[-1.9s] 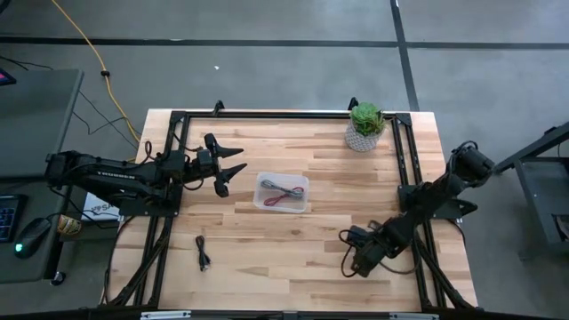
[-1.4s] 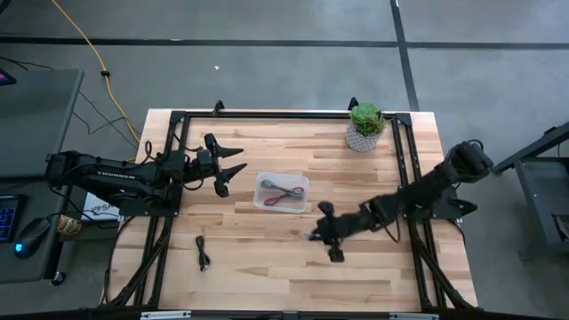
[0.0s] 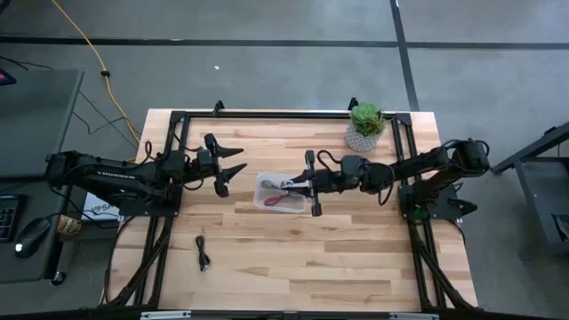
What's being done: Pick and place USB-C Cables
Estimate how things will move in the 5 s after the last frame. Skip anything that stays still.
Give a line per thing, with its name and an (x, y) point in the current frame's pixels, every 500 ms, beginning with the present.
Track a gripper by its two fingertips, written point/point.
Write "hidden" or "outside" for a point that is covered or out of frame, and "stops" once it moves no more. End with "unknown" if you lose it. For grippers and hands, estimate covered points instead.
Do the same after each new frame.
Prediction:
clear plastic container: (281, 192) (283, 192) (285, 193) (289, 193) stops
robot's right gripper: (283, 187)/(283, 185) (273, 186)/(273, 185) (272, 191)/(272, 190) (279, 193)/(279, 192) (280, 195)/(280, 191) (278, 200)/(278, 191) (284, 193)/(284, 180) (293, 196)/(292, 182) (327, 172)/(329, 157) stops

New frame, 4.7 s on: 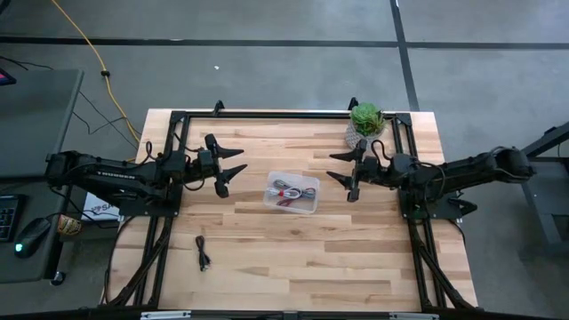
robot's left gripper: (244, 152)/(247, 164) (244, 152)/(247, 164) (245, 153)/(247, 165) (246, 191)/(243, 204) (224, 234)/(217, 247) (225, 233)/(218, 246) (216, 228)/(210, 240) (211, 236)/(206, 247) (202, 245)/(196, 256) (204, 243)/(197, 253) (209, 242)/(201, 250)

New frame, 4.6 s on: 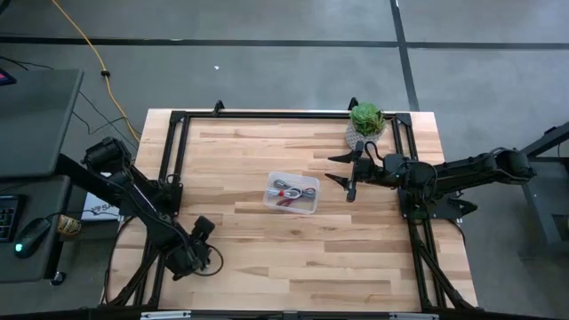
black coiled cable: hidden hidden (205, 255) (207, 255) (215, 251) (229, 244) (253, 226) (261, 223) (263, 185) (258, 156) (250, 159)
robot's left gripper: (205, 243)/(197, 252) (210, 242)/(202, 250) (209, 245)/(202, 251) (205, 249)/(204, 250) (207, 248)/(206, 249) (225, 241)/(225, 241) (242, 229)/(242, 229) (252, 228)/(252, 228) (257, 187)/(257, 188) (263, 163)/(263, 163) (254, 168)/(254, 168)

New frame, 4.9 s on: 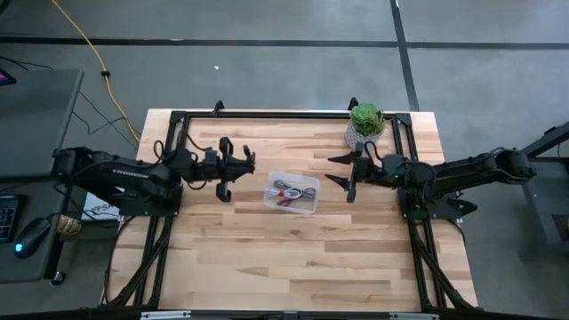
black coiled cable: (250, 159) (250, 161) (250, 163) (270, 170) (291, 177) (304, 184) (303, 191) (299, 193) stops
robot's left gripper: (254, 165)/(254, 165) (254, 169)/(254, 169) (254, 168)/(254, 169) (274, 169)/(274, 170) (299, 183)/(299, 183) (294, 186)/(294, 187) (298, 193)/(298, 193) (295, 194)/(295, 195) stops

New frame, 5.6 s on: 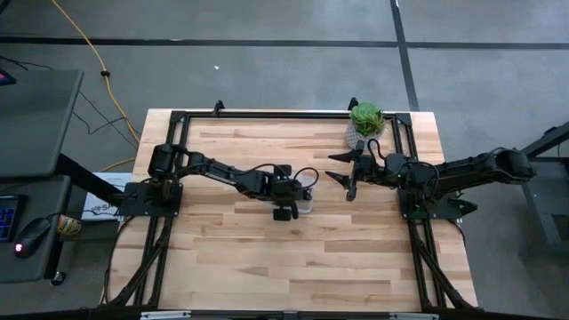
robot's left gripper: (294, 190)/(293, 197) (294, 189)/(294, 199) (294, 186)/(294, 196) (288, 182)/(289, 193) (270, 167)/(272, 179) (237, 151)/(241, 162) (228, 163)/(228, 174) (222, 165)/(222, 177) (223, 169)/(222, 180) (223, 174)/(223, 175) (223, 174)/(223, 174)

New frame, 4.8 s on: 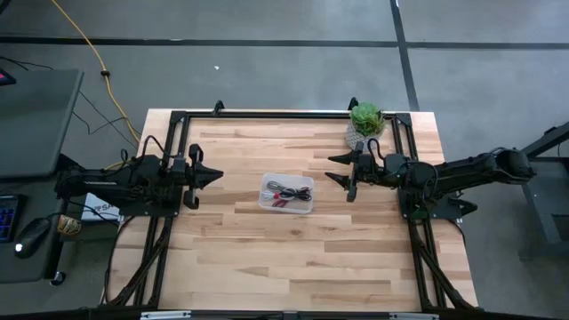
robot's right gripper: (325, 172)/(328, 159) (325, 171)/(328, 159) (326, 172)/(328, 160) (335, 171)/(336, 169) (344, 171)/(344, 171) (366, 165)/(366, 165) (359, 174)/(359, 174) (356, 180)/(356, 180) stops

